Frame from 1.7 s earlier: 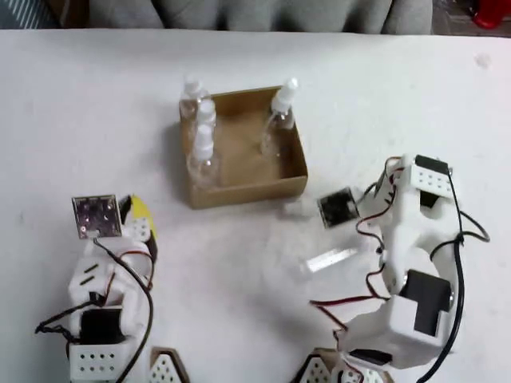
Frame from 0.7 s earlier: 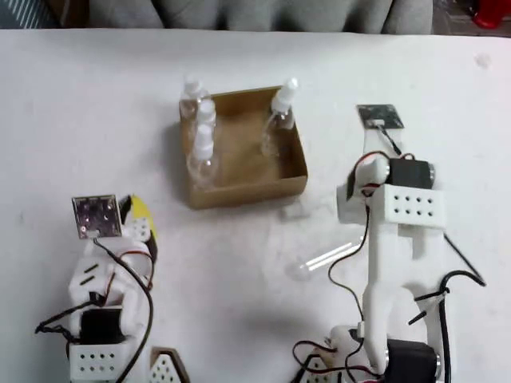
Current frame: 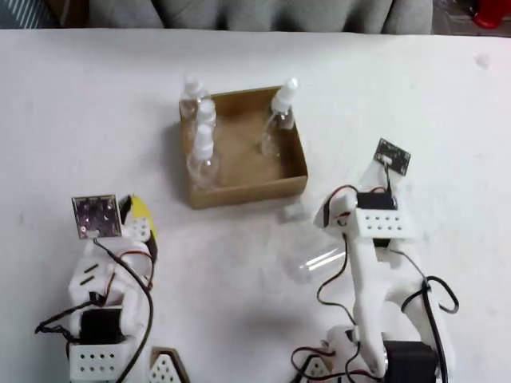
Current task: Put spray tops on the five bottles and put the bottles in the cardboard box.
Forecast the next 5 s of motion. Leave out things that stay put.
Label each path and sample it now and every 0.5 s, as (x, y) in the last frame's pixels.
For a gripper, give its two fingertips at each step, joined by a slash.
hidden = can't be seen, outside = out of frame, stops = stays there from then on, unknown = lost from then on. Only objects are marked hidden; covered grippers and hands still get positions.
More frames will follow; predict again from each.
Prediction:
clear plastic bottle: (331, 255) (327, 251) (376, 240) hidden hidden hidden (412, 243) stops
right gripper: (335, 233)/(372, 241) (330, 234)/(361, 244) (366, 228)/(398, 229) (395, 230)/(423, 225) (384, 209)/(410, 201) (353, 215)/(363, 193) (346, 235)/(349, 212) (342, 237)/(344, 214) (321, 244)/(331, 222) (300, 251)/(318, 229) (309, 250)/(330, 228)

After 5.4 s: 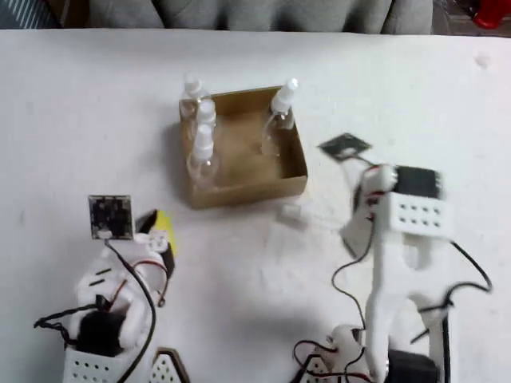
white spray top with tube: (307, 218) (307, 218) (307, 218) (307, 218) (307, 218) (307, 218) (305, 222) (291, 233) (237, 269) (216, 275) (216, 275)
left gripper: (156, 210)/(161, 210) (215, 203)/(221, 203) (309, 190)/(316, 192) (329, 186)/(336, 190) (327, 196)/(336, 209) (318, 195)/(330, 208) (307, 202)/(317, 211) (289, 217)/(295, 222) (244, 248)/(250, 253) (234, 256)/(241, 260) (234, 256)/(241, 260)
right gripper: (355, 252)/(380, 235) (396, 267)/(421, 255) (403, 275)/(430, 263) (403, 273)/(429, 262) (396, 277)/(424, 263) (394, 278)/(423, 263) (394, 279)/(422, 264) (395, 279)/(424, 264) (408, 272)/(434, 262) (396, 255)/(426, 251) (389, 255)/(421, 252)

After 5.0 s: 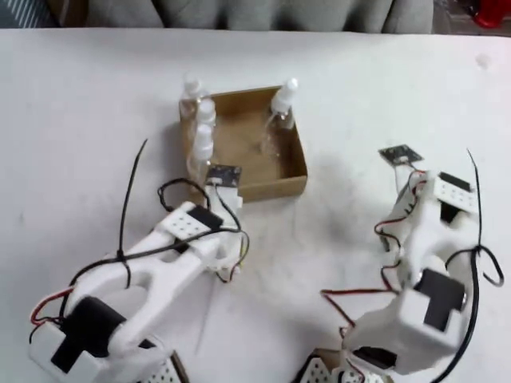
right gripper: (389, 255)/(421, 252) (403, 257)/(434, 257) (417, 258)/(447, 262) (428, 260)/(457, 266) (422, 264)/(452, 269) (424, 262)/(454, 263) (418, 279)/(449, 281) (415, 271)/(448, 276) (414, 267)/(447, 272) (412, 260)/(445, 265) (411, 267)/(444, 271)

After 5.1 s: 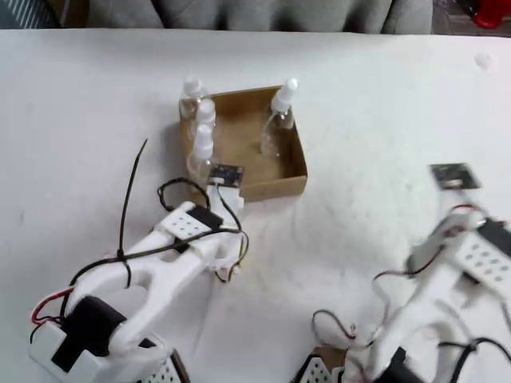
clear plastic bottle: hidden hidden hidden (294, 199) (278, 203) (253, 209) (226, 228) (223, 232) (219, 238) (217, 239) (203, 259)
white spray top with tube: (216, 275) (213, 274) hidden hidden hidden hidden (83, 191) (18, 166) (6, 149) (54, 124) (85, 128)
left gripper: (234, 256)/(241, 260) (232, 257)/(240, 263) (216, 239)/(224, 244) (199, 222)/(208, 225) (176, 210)/(185, 211) (149, 203)/(159, 201) (90, 189)/(99, 183) (20, 160)/(28, 152) (0, 152)/(0, 142) (35, 118)/(66, 103) (71, 123)/(102, 108)
right gripper: (410, 269)/(444, 272) (366, 260)/(402, 262) (325, 238)/(362, 230) (285, 215)/(322, 199) (253, 205)/(290, 187) (225, 204)/(263, 187) (193, 224)/(227, 202) (190, 229)/(222, 207) (183, 237)/(214, 214) (180, 240)/(211, 215) (170, 265)/(192, 237)

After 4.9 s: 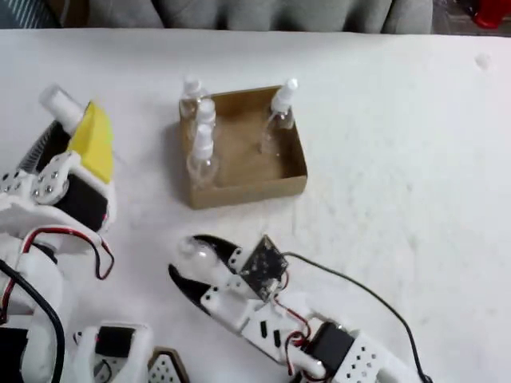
clear plastic bottle: (203, 259) (202, 259) (202, 259) (203, 258) (207, 256) (213, 249) (218, 243) (221, 241) stops
white spray top with tube: (73, 121) (116, 146) (137, 160) (148, 171) (179, 197) (193, 208) (204, 214) (208, 215) stops
left gripper: (60, 117)/(91, 101) (102, 140)/(133, 130) (122, 153)/(154, 145) (134, 164)/(165, 159) (166, 186)/(197, 188) (181, 193)/(211, 198) (192, 199)/(222, 206) (192, 201)/(232, 218) (188, 202)/(242, 230) (179, 197)/(235, 228) (160, 181)/(193, 196)
right gripper: (170, 265)/(192, 237) (170, 265)/(191, 238) (169, 266)/(191, 238) (170, 264)/(193, 236) (174, 260)/(198, 232) (180, 252)/(207, 226) (185, 245)/(214, 220) (188, 241)/(217, 217) stops

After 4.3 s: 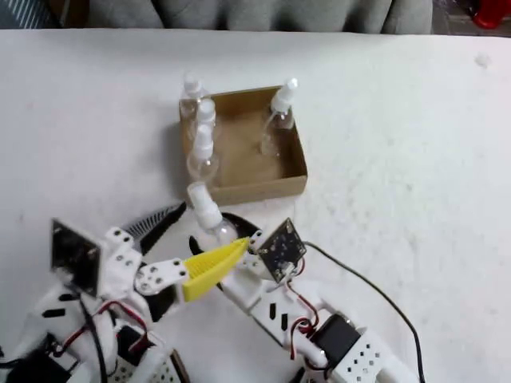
clear plastic bottle: (225, 238) (224, 240) (223, 242) (226, 241) (231, 238) (234, 234) (236, 226) (235, 204) (233, 182) (239, 172) (256, 179)
white spray top with tube: (210, 215) (208, 217) (205, 219) (210, 217) (219, 212) (223, 208) (228, 198) (230, 170) (232, 142) (242, 132) (264, 147)
left gripper: (185, 203)/(249, 239) (166, 187)/(207, 207) (147, 171)/(165, 175) (152, 173)/(161, 172) (176, 188)/(186, 187) (190, 199)/(199, 201) (190, 209)/(200, 214) (208, 221)/(220, 229) (225, 232)/(240, 245) (236, 238)/(251, 252) (238, 235)/(249, 245)
right gripper: (192, 236)/(221, 213) (190, 240)/(219, 216) (188, 243)/(217, 219) (190, 240)/(220, 216) (194, 234)/(227, 210) (198, 231)/(232, 207) (201, 220)/(237, 199) (198, 193)/(239, 177) (195, 166)/(240, 155) (201, 154)/(251, 145) (220, 165)/(276, 155)

